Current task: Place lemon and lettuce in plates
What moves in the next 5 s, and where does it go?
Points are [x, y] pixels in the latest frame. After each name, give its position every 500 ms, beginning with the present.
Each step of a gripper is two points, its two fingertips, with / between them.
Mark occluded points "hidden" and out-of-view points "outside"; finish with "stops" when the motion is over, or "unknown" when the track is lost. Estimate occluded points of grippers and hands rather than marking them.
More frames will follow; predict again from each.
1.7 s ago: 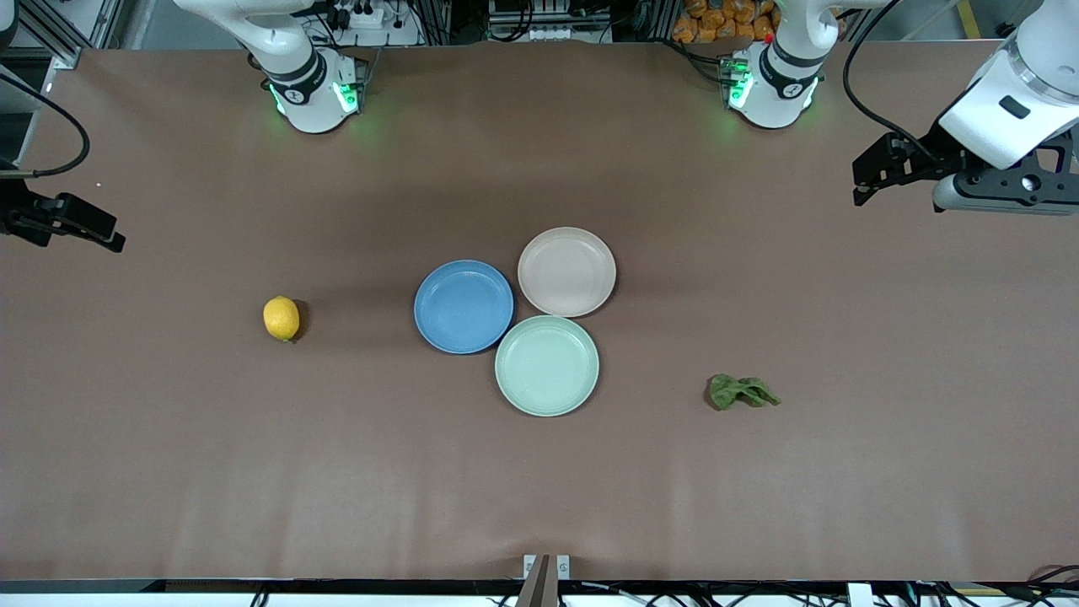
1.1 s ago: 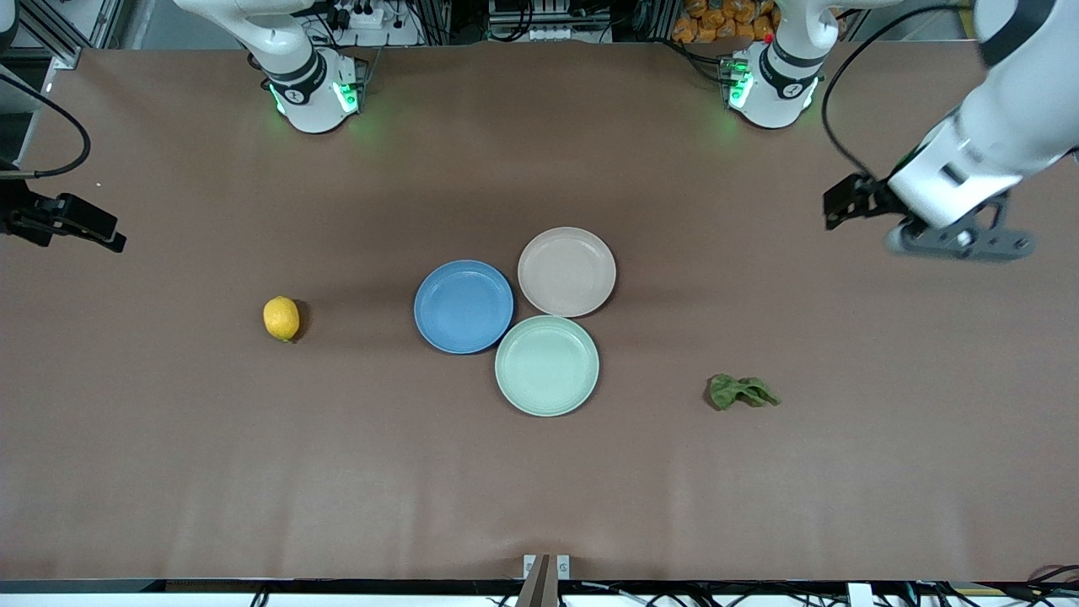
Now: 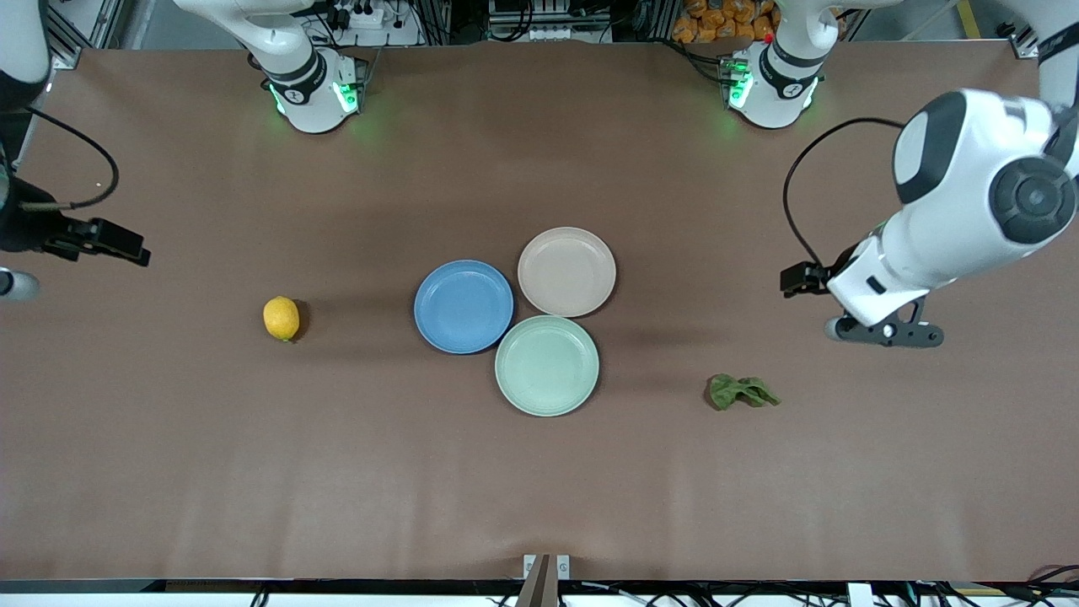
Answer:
robot's left gripper: [788, 293]/[846, 298] [777, 323]/[832, 322] [765, 353]/[815, 341] [755, 377]/[801, 362] [740, 405]/[780, 386] [728, 407]/[769, 389] [723, 404]/[764, 387] [720, 402]/[760, 386] [723, 400]/[754, 387] [736, 396]/[739, 395] [721, 390]/[723, 389]
robot's right gripper: [81, 254]/[145, 259] [115, 283]/[175, 287] [148, 301]/[203, 305] [184, 309]/[235, 311] [211, 306]/[258, 309] [229, 310]/[274, 312] [238, 315]/[282, 317] [252, 318]/[295, 320] [265, 322]/[307, 323] stops

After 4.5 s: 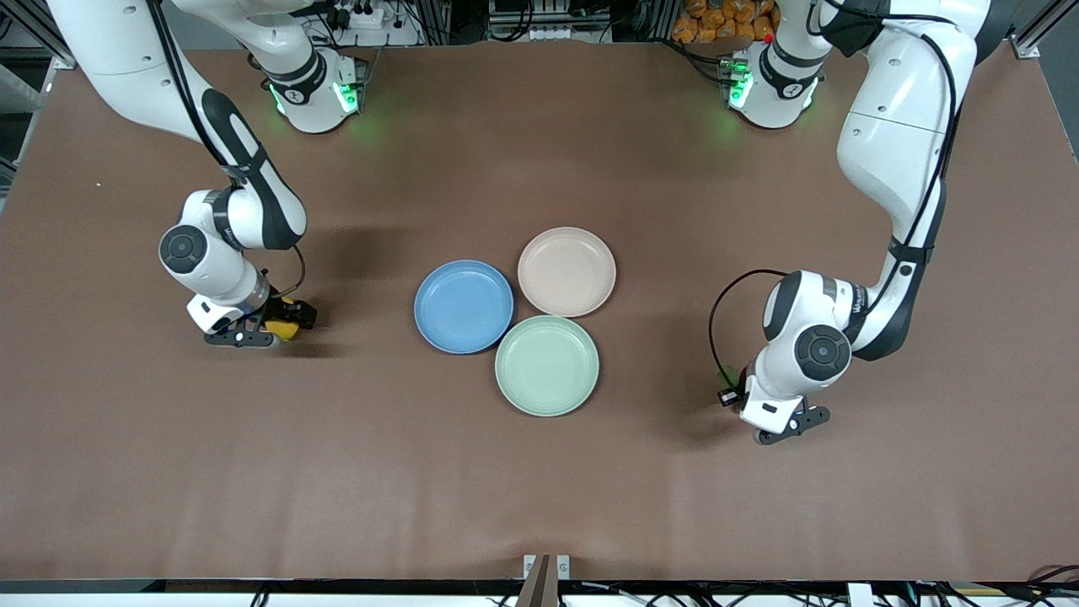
yellow lemon: [282, 319] [282, 319] [284, 318] [286, 317] [292, 317] [312, 317] [352, 313] [400, 306] [447, 300] [456, 303] [463, 305]
green lettuce leaf: [745, 386] [732, 378] [708, 344] [683, 309] [638, 279] hidden hidden hidden [573, 256] stops
robot's left gripper: [736, 396]/[739, 395] [720, 390]/[723, 389] [701, 357]/[703, 356] [677, 323]/[680, 322] [634, 296]/[636, 295] [592, 263]/[594, 262] [576, 254]/[578, 253] [570, 264]/[588, 255] [563, 274]/[600, 255] [587, 305]/[625, 283] [616, 330]/[657, 309]
robot's right gripper: [267, 323]/[308, 324] [269, 324]/[307, 325] [275, 326]/[301, 327] [278, 324]/[303, 325] [282, 323]/[309, 322] [303, 324]/[330, 322] [353, 319]/[381, 319] [404, 302]/[432, 304] [433, 301]/[461, 302] [448, 305]/[475, 305] [451, 308]/[477, 307]

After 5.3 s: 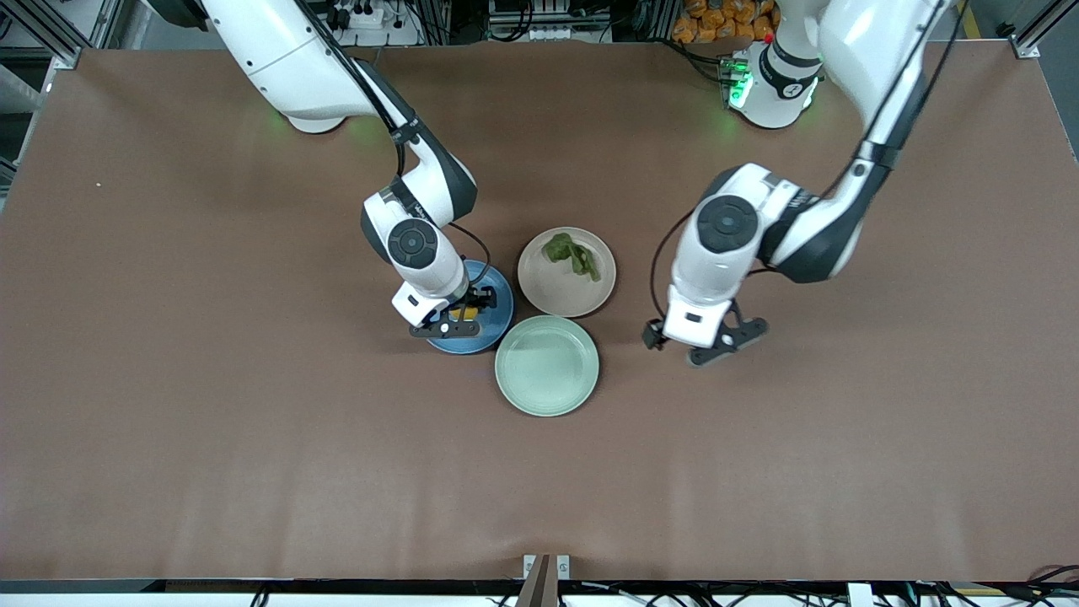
robot's left gripper: [657, 345]/[700, 323] [687, 354]/[734, 333] [717, 335]/[769, 320] [737, 297]/[791, 287] [777, 269]/[834, 261] [818, 262]/[881, 255] [833, 233]/[903, 233] [855, 197]/[927, 202] [859, 190]/[932, 195] stops
robot's right gripper: [453, 309]/[479, 308] [455, 310]/[481, 309] [448, 309]/[489, 308] [445, 313]/[487, 312] [442, 317]/[485, 317] [424, 328]/[471, 328] [375, 349]/[424, 346] [332, 359]/[382, 357] [277, 361]/[328, 362] [226, 364]/[278, 366] [177, 362]/[230, 364]

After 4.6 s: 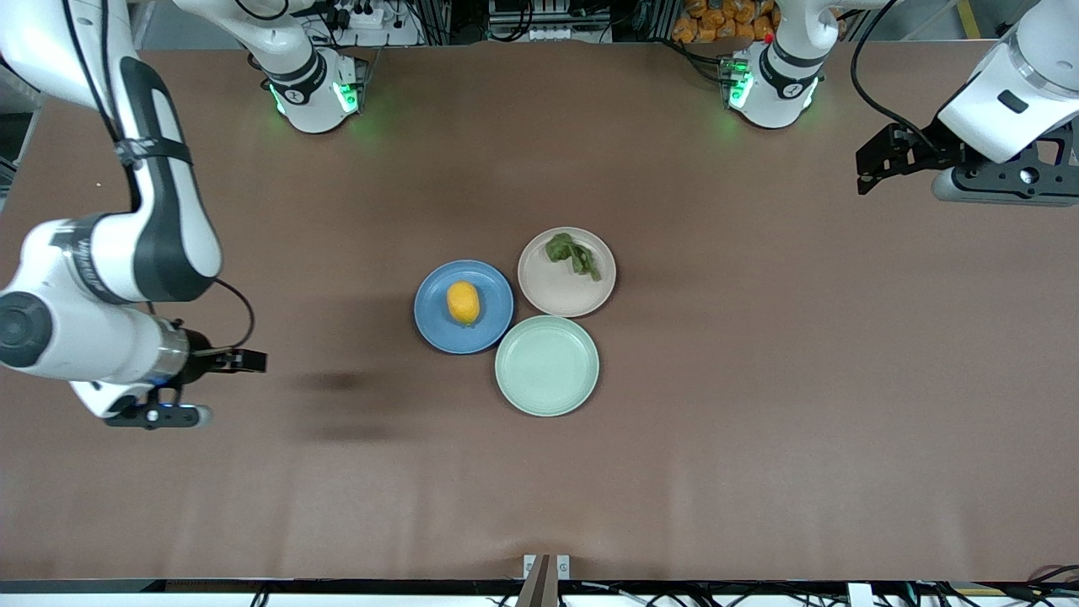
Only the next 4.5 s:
robot's right gripper: [210, 365]/[263, 366] [174, 357]/[227, 360] [151, 326]/[206, 329] [128, 301]/[186, 304] [108, 258]/[168, 261] [73, 245]/[137, 249] [52, 230]/[118, 235] [41, 234]/[110, 238] [50, 210]/[119, 214] [61, 210]/[128, 213]

